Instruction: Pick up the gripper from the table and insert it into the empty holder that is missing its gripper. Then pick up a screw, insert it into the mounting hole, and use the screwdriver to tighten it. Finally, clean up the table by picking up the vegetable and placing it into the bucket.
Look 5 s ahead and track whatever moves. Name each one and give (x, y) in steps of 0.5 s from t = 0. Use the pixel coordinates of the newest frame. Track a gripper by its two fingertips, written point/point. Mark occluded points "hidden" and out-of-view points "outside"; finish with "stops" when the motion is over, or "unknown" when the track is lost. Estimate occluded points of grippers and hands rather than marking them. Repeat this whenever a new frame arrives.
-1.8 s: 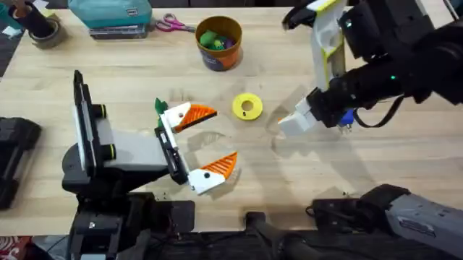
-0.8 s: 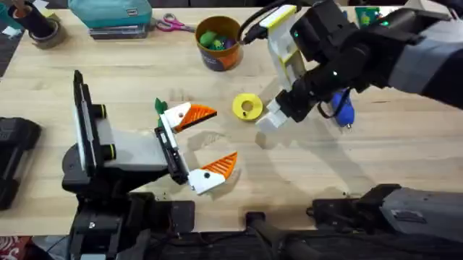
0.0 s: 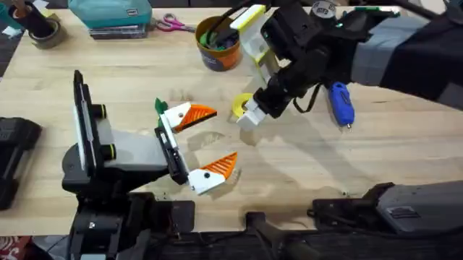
right gripper: (242, 119)/(248, 112) (242, 119)/(248, 111) (242, 118)/(247, 111) (242, 117)/(247, 110) (242, 117)/(247, 110) (242, 116)/(247, 111) (243, 115)/(247, 111) (244, 114)/(246, 112) (240, 95)/(243, 93) (239, 66)/(241, 64) (238, 50)/(240, 48)

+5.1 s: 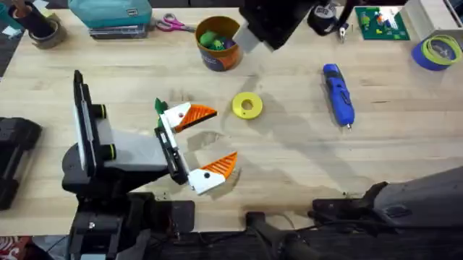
right gripper: (238, 48)/(240, 45) (205, 82)/(207, 80) (184, 105)/(186, 102) (182, 109)/(184, 106) (180, 113)/(182, 110) (179, 115)/(181, 112) stops

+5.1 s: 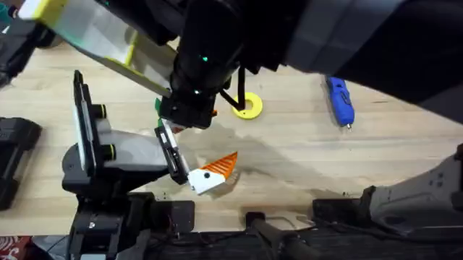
small black screw: hidden hidden hidden hidden hidden (182, 116) (182, 116) (182, 116) (182, 116) (183, 120) (188, 131)
left gripper: (217, 113)/(237, 152) (217, 113)/(237, 152) (217, 113)/(237, 152) (217, 113)/(237, 152) (218, 113)/(237, 152) (218, 113)/(237, 152) (218, 113)/(237, 152) (218, 113)/(237, 152) (218, 113)/(237, 152) (220, 117)/(235, 148) (225, 126)/(229, 137)
right gripper: (181, 117)/(182, 114) (181, 117)/(182, 114) (180, 120)/(183, 112) (179, 124)/(184, 107) (180, 119)/(190, 86) (197, 86)/(217, 47) (242, 104)/(251, 55) (250, 111)/(252, 65) (257, 118)/(254, 74) (261, 122)/(255, 79) (261, 122)/(255, 79)

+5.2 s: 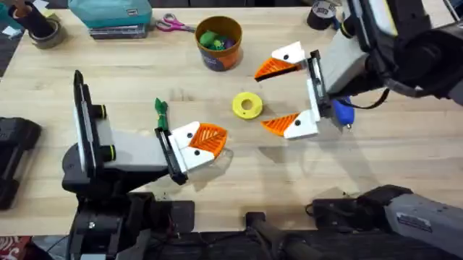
blue electric screwdriver: (339, 95) (339, 95) (339, 95) (339, 95) (339, 95) (339, 95) (339, 95) (339, 96) (339, 93) (346, 48) hidden
right gripper: (261, 122)/(255, 79) (290, 90)/(291, 54) (318, 58)/(328, 28) (326, 55)/(344, 32) (321, 71)/(346, 57) (316, 87)/(348, 81) (315, 91)/(347, 87) (322, 91)/(348, 87) (326, 86)/(348, 83) outside outside

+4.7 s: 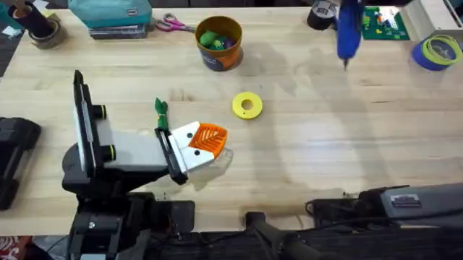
blue electric screwdriver: (350, 20) hidden hidden hidden (189, 9) (178, 19) (165, 29) (159, 34) (158, 38) (162, 46) (157, 54)
right gripper: outside outside outside outside outside outside (135, 0)/(154, 0) (123, 6)/(144, 0) (124, 12)/(147, 0) (142, 43)/(162, 6) (140, 61)/(157, 16)

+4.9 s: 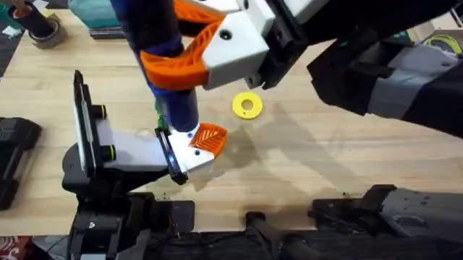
blue electric screwdriver: (158, 53) (154, 58) (157, 66) stops
right gripper: (141, 58)/(158, 14) (138, 69)/(152, 23) (149, 84)/(162, 38) (149, 84)/(162, 38) (150, 81)/(163, 36) stops

